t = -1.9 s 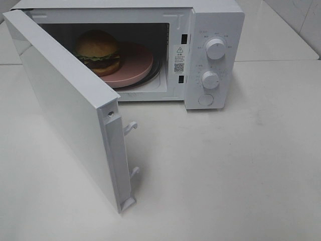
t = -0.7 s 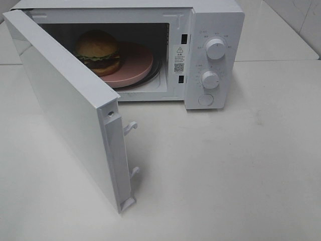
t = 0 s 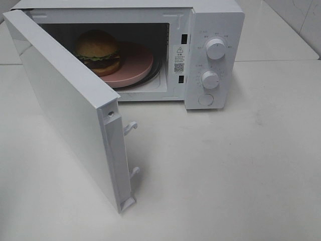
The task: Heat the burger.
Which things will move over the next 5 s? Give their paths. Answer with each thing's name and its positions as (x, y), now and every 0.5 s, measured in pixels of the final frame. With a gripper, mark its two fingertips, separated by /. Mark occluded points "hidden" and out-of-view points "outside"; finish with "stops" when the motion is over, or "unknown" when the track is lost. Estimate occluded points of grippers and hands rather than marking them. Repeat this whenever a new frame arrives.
white microwave door: (69, 102) (69, 102) (69, 102) (69, 102) (77, 97) (103, 76) (106, 64) (107, 62) stops
left gripper: outside outside outside outside (44, 76)/(47, 80) (83, 71)/(87, 74) (107, 55)/(111, 57) (131, 51)/(135, 52) (146, 47)/(150, 48) (157, 63)/(161, 65) (159, 96)/(164, 99)

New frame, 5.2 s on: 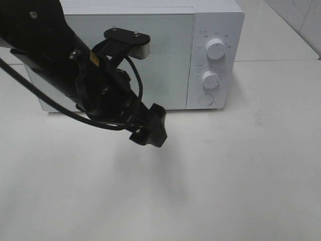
left gripper: (157, 110)/(162, 113) (59, 78)/(63, 81) outside outside outside outside outside outside outside outside outside

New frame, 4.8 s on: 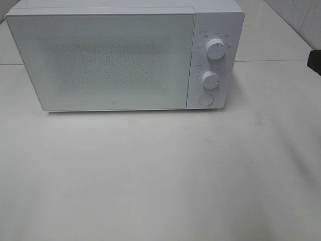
right gripper: (309, 60)/(311, 55) (285, 51)/(288, 46) (282, 50)/(285, 45) (250, 72)/(254, 68) (223, 92)/(227, 90) (208, 92)/(221, 90) (199, 83)/(224, 82) (198, 78)/(227, 78) (197, 80)/(226, 80) (198, 81)/(222, 81) (201, 81)/(219, 81)

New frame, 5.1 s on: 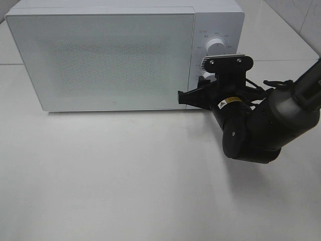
right gripper: (202, 81)/(219, 81) (202, 81)/(219, 81) (203, 77)/(217, 83) (205, 74)/(216, 86) (208, 72)/(212, 88) (209, 72)/(211, 88) (210, 72)/(210, 88) (210, 72)/(210, 88) (209, 73)/(210, 97) (200, 83)/(205, 109) (189, 105)/(202, 96)

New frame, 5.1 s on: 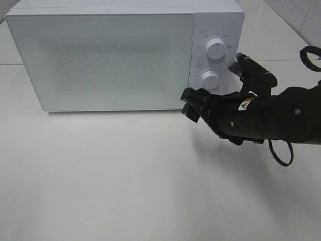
right gripper: (187, 109)/(202, 93) (194, 155)/(186, 127) (229, 159)/(216, 127) (271, 165)/(257, 132) (311, 158)/(310, 139) outside outside outside outside outside (292, 83)/(293, 78)

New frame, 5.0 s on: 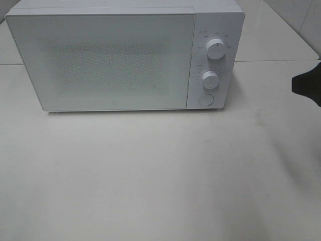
right gripper: (293, 87)/(294, 81) (284, 75)/(287, 70) (277, 81)/(281, 77) (240, 108)/(244, 105) (213, 110)/(217, 109) (214, 102)/(218, 103) (227, 103)/(229, 107) (229, 110)/(230, 114) (223, 109)/(224, 114) (216, 106)/(217, 110) (210, 101)/(210, 105)

